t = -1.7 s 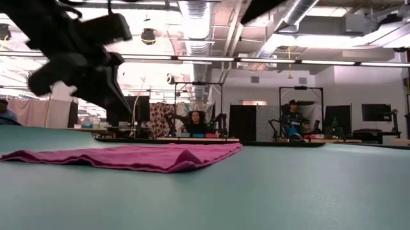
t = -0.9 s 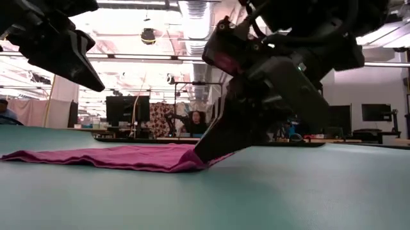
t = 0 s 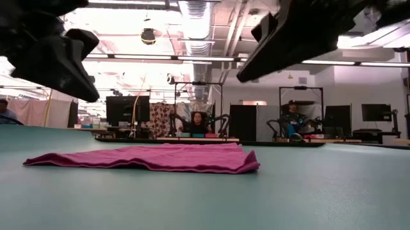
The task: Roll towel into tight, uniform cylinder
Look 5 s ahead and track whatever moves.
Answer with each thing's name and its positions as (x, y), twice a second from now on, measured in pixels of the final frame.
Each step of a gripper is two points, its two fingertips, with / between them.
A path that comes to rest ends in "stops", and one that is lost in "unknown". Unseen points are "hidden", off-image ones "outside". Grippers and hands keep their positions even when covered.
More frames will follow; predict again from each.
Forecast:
pink towel: (160, 158) (160, 158) (160, 158) (163, 156) (165, 154) (165, 153) (164, 150) (159, 146) (164, 153) (168, 153) (170, 146)
robot's left gripper: (98, 99)/(98, 99) (85, 99)/(75, 102) (86, 99)/(75, 102) (92, 96)/(82, 99) (103, 117)/(94, 121) (72, 136)/(71, 136) (64, 169)/(64, 169) (54, 171)/(54, 171) (53, 139)/(53, 139) (77, 125)/(77, 125) (97, 115)/(97, 115)
robot's right gripper: (238, 77)/(234, 78) (244, 148)/(220, 133) (239, 186)/(228, 166) (238, 176)/(238, 175) (241, 144)/(241, 144) (240, 147)/(240, 147) (235, 125)/(235, 125) (242, 136)/(242, 136) (249, 160)/(249, 160) (244, 155)/(244, 155) (243, 134)/(243, 134)

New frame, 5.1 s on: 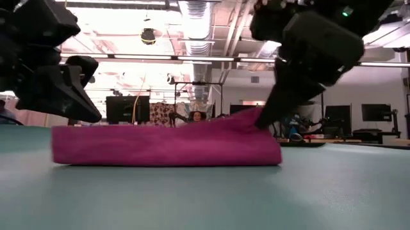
pink towel: (170, 144) (184, 148) (191, 149) (196, 150) (201, 151) (204, 151) (201, 151) (196, 151) (190, 151) (188, 151) (185, 152)
robot's left gripper: (100, 117)/(100, 117) (104, 130)/(104, 130) (116, 134)/(116, 134) (113, 171)/(113, 171) (112, 172)/(112, 172) (112, 172)/(112, 172) (114, 171)/(114, 171) (109, 126)/(109, 126) (118, 112)/(118, 112) (123, 135)/(123, 135) (114, 145)/(114, 145)
robot's right gripper: (248, 130)/(248, 130) (252, 132)/(252, 132) (252, 131)/(252, 130) (264, 137)/(264, 137) (270, 148)/(270, 148) (276, 155)/(276, 155) (271, 154)/(271, 154) (268, 154)/(269, 153) (248, 141)/(248, 141) (249, 143)/(249, 143) (240, 143)/(242, 142)

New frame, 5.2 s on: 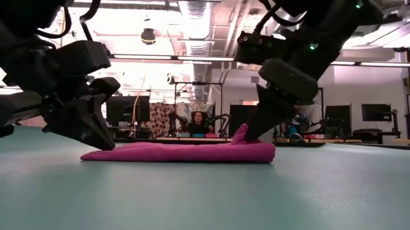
pink towel: (183, 152) (182, 153) (182, 153) (182, 153) (189, 153) (193, 153) (189, 153) (191, 150) (189, 144) (181, 143) (173, 142)
robot's left gripper: (112, 147)/(112, 147) (109, 149)/(109, 149) (117, 139)/(117, 139) (133, 125)/(133, 125) (142, 157)/(142, 157) (137, 170)/(137, 170) (128, 176)/(128, 176) (125, 178)/(125, 178) (120, 181)/(120, 181) (120, 181)/(120, 181) (117, 171)/(117, 171)
robot's right gripper: (239, 143)/(241, 142) (242, 138)/(245, 131) (237, 115)/(230, 106) (244, 162)/(236, 144) (251, 178)/(245, 163) (253, 177)/(253, 175) (242, 161)/(242, 161) (243, 146)/(243, 146) (233, 135)/(233, 135) (225, 142)/(225, 142) (226, 166)/(226, 166)

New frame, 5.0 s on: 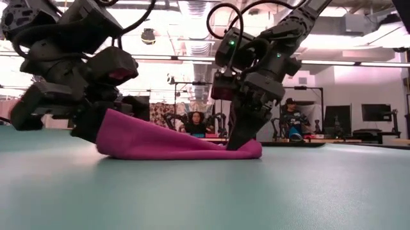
pink towel: (173, 142) (173, 143) (173, 144) (173, 145) (180, 148) (186, 148) (186, 148) (186, 148) (184, 149) stops
robot's left gripper: (117, 171)/(117, 171) (103, 113)/(103, 113) (110, 112)/(110, 112) (124, 126)/(124, 126) (121, 159)/(121, 159) (112, 167)/(112, 167) (111, 168)/(111, 168) (117, 165)/(117, 165) (116, 162)/(116, 162) (137, 104)/(137, 104) (145, 137)/(145, 137)
robot's right gripper: (226, 166)/(226, 166) (225, 168)/(225, 168) (223, 168)/(223, 168) (222, 167)/(222, 167) (221, 162)/(221, 163) (223, 136)/(221, 137) (248, 96)/(239, 103) (237, 107)/(235, 108) (230, 162)/(230, 162) (232, 170)/(232, 170) (231, 168)/(231, 168)

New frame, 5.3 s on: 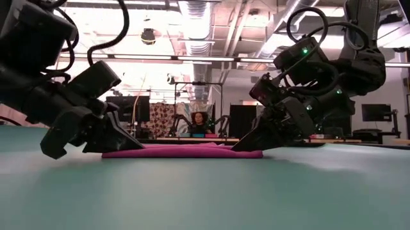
pink towel: (183, 151) (183, 151) (183, 151) (182, 151) (182, 149) (187, 149) (209, 146) (208, 143) (203, 139) (198, 137) (194, 140)
robot's left gripper: (141, 154)/(141, 154) (130, 169)/(130, 169) (129, 172)/(129, 172) (127, 174)/(127, 174) (125, 174)/(125, 174) (130, 135)/(130, 135) (160, 119)/(160, 119) (167, 147)/(167, 147) (160, 156)/(160, 156) (151, 166)/(151, 166) (151, 166)/(151, 166)
robot's right gripper: (231, 166)/(231, 166) (231, 110)/(230, 110) (243, 137)/(232, 131) (241, 186)/(233, 175) (235, 183)/(234, 181) (243, 174)/(243, 174) (256, 142)/(255, 143) (243, 127)/(243, 128) (243, 135)/(242, 136) (234, 129)/(234, 130) (228, 123)/(228, 124)

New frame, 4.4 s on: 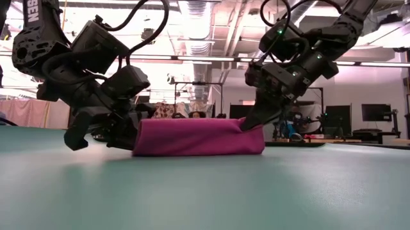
pink towel: (199, 137) (194, 140) (191, 142) (191, 140) (187, 138) (184, 138) (182, 138) (181, 138) (182, 141) (184, 143) (187, 145)
robot's left gripper: (152, 165)/(152, 165) (151, 166)/(151, 166) (151, 171)/(151, 171) (151, 171)/(151, 171) (148, 173)/(148, 173) (146, 161)/(146, 161) (136, 106)/(136, 106) (143, 104)/(143, 104) (148, 110)/(148, 110) (141, 124)/(141, 124) (136, 136)/(136, 136)
robot's right gripper: (236, 130)/(236, 131) (229, 124)/(229, 125) (222, 150)/(222, 151) (222, 139)/(222, 140) (222, 146)/(223, 146) (223, 153)/(224, 154) stops

